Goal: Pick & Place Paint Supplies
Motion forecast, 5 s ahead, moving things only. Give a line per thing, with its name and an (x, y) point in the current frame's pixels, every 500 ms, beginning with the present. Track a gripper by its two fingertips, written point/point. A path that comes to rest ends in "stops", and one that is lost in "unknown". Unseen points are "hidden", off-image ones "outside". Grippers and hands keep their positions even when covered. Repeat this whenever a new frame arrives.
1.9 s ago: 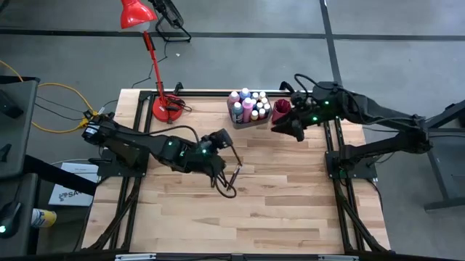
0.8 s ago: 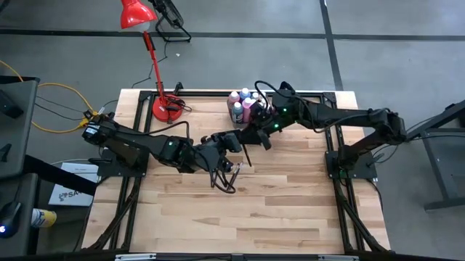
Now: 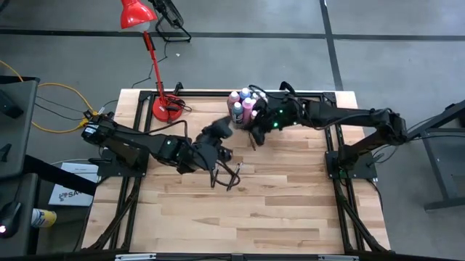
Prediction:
black paintbrush: (251, 138) hidden hidden hidden hidden (280, 108) stops
thin dark paintbrush: (212, 173) (212, 173) (212, 173) (212, 173) (212, 173) (212, 173) (212, 173) (212, 173) (214, 170) (225, 160) (236, 149)
thin brown paintbrush: (211, 173) (211, 173) (211, 173) (211, 173) (211, 173) (211, 173) (211, 173) (211, 173) (209, 172) (199, 172) (189, 172)
robot's left gripper: (231, 117)/(227, 119) (213, 118)/(214, 127) (199, 135)/(202, 142) (192, 146)/(198, 152) (190, 143)/(197, 148) (199, 146)/(205, 150) (208, 148)/(214, 152) (209, 149)/(216, 152) (208, 153)/(213, 155) (210, 155)/(210, 155) (223, 146)/(223, 146)
robot's right gripper: (241, 131)/(241, 131) (270, 83)/(270, 82) (278, 86)/(278, 86) (279, 92)/(282, 91) (279, 96)/(287, 93) (286, 97)/(293, 94) (286, 98)/(293, 96) (285, 99)/(293, 97) (285, 101)/(293, 98) (285, 100)/(293, 98) (284, 104)/(291, 101)

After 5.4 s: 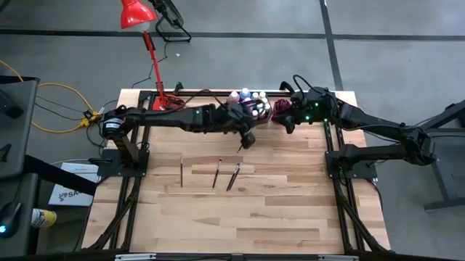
thin dark paintbrush: (245, 141) hidden hidden hidden hidden hidden hidden (281, 107) stops
thin brown paintbrush: (182, 172) (174, 173) (168, 174) (166, 175) (169, 174) (172, 173) (176, 173) (179, 173) (183, 172) (188, 172) (192, 172)
robot's left gripper: (256, 124)/(256, 124) (265, 108)/(265, 108) (266, 108)/(266, 108) (264, 107)/(264, 107) (246, 105)/(248, 112) (227, 120)/(230, 126) (198, 127)/(203, 132) (176, 134)/(185, 141) (177, 154)/(187, 158) (182, 157)/(192, 160) (186, 151)/(194, 153)
robot's right gripper: (271, 118)/(275, 114) (265, 120)/(265, 113) (255, 117)/(256, 112) (256, 115)/(256, 114) (279, 96)/(279, 96) (283, 92)/(283, 92) (279, 97)/(284, 94) (281, 101)/(289, 98) stops

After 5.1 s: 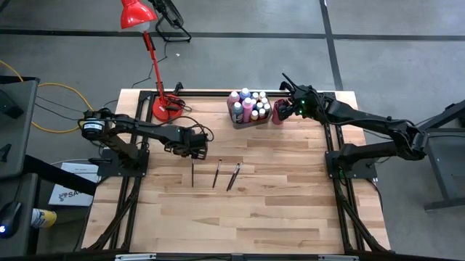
thin brown paintbrush: (193, 172) (193, 172) (194, 172) (194, 172) (196, 169) (199, 163) (213, 147) (228, 127) (234, 120) (235, 121) (238, 120)
robot's left gripper: (187, 152)/(194, 154) (192, 151)/(200, 153) (191, 157)/(198, 159) (189, 160)/(196, 162) (193, 162)/(193, 162) (201, 157)/(201, 157) (227, 127)/(227, 127) (238, 107)/(238, 107) (239, 109)/(239, 109) stops
robot's right gripper: (279, 104)/(287, 100) (279, 104)/(287, 100) (279, 104)/(287, 100) (279, 105)/(287, 101) (279, 105)/(287, 101) (278, 106)/(286, 103) (266, 115)/(270, 111) (254, 123)/(254, 114) (240, 121)/(242, 111) (231, 122)/(233, 112) (232, 117)/(232, 116)

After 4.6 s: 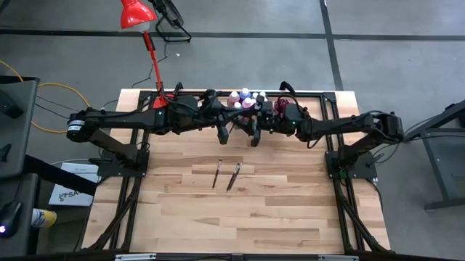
thin brown paintbrush: (235, 122) (238, 120) hidden hidden hidden hidden hidden (282, 108) stops
robot's left gripper: (241, 111)/(241, 111) (241, 110)/(241, 111) (235, 104)/(238, 113) (233, 106)/(237, 116) (233, 106)/(237, 116) (222, 114)/(226, 123) (210, 140)/(216, 146) (214, 150)/(220, 156) (216, 154)/(222, 159) (217, 157)/(223, 162) (217, 162)/(219, 165)
robot's right gripper: (231, 121)/(232, 112) (232, 117)/(232, 116) (264, 91)/(265, 90) (282, 87)/(282, 87) (280, 93)/(282, 92) (279, 93)/(284, 91) (284, 94)/(289, 91) (284, 95)/(289, 93) stops

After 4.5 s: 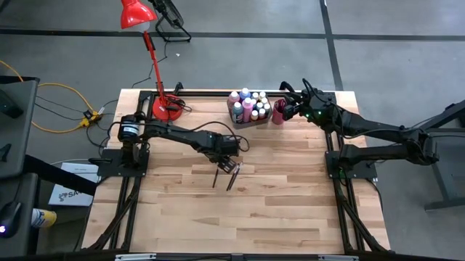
small silver-banded paintbrush: (217, 174) (216, 173) (214, 173) hidden hidden hidden hidden hidden hidden hidden (283, 107)
robot's left gripper: (217, 157)/(223, 162) (217, 162)/(219, 165) (225, 164)/(225, 164) (257, 133)/(257, 133) (272, 112)/(272, 112) (273, 114)/(273, 114) (273, 113)/(273, 114) (245, 101)/(247, 111) (234, 111)/(236, 121) (230, 124)/(233, 134) (223, 135)/(227, 143)
robot's right gripper: (284, 96)/(289, 94) (283, 97)/(288, 95) (281, 100)/(286, 98) (279, 108)/(282, 104) (276, 117)/(276, 111) (262, 126)/(261, 116) (260, 120)/(260, 119) (271, 106)/(271, 106) (284, 98)/(285, 97) (280, 104)/(283, 102) (285, 103)/(291, 100)

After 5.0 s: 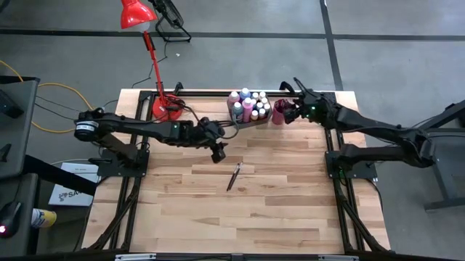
slender black paintbrush: (235, 176) (235, 176) (235, 176) (235, 176) (235, 176) (236, 177) (236, 177) (236, 178) (239, 179) (243, 180) (248, 181)
robot's left gripper: (223, 135)/(227, 143) (224, 144)/(228, 151) (229, 153)/(234, 160) (234, 157)/(239, 163) (234, 158)/(238, 164) (233, 156)/(238, 163) (233, 159)/(238, 166) (230, 159)/(235, 166) (231, 162)/(231, 163) (222, 160)/(223, 161) (219, 159)/(221, 161)
robot's right gripper: (285, 103)/(291, 100) (290, 106)/(294, 103) (289, 108)/(293, 106) (289, 109)/(294, 106) (289, 109)/(294, 106) (289, 109)/(294, 106) (289, 109)/(294, 107) (289, 110)/(294, 107) (288, 110)/(293, 108) (288, 112)/(292, 109) (288, 114)/(292, 111)

